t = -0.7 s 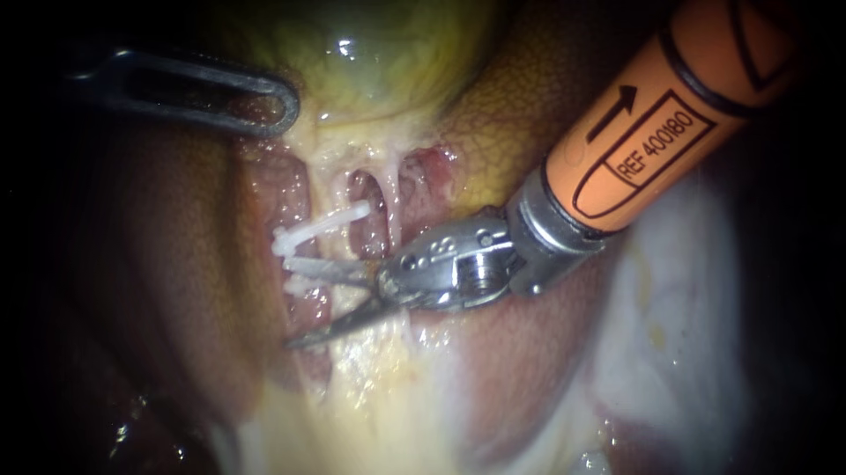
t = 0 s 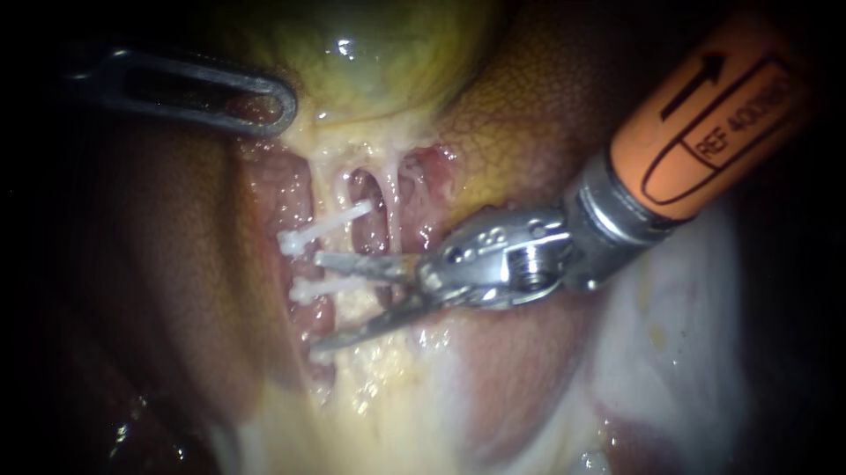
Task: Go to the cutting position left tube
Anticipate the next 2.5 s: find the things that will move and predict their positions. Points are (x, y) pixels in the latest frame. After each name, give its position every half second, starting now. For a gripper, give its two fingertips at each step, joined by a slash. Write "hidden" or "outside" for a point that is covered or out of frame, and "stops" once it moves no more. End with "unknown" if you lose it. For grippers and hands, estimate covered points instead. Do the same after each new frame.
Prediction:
right gripper: (316, 259)/(311, 348) (368, 239)/(371, 325) (361, 236)/(359, 313) (355, 234)/(347, 301) (327, 236)/(327, 298) (264, 247)/(293, 308)

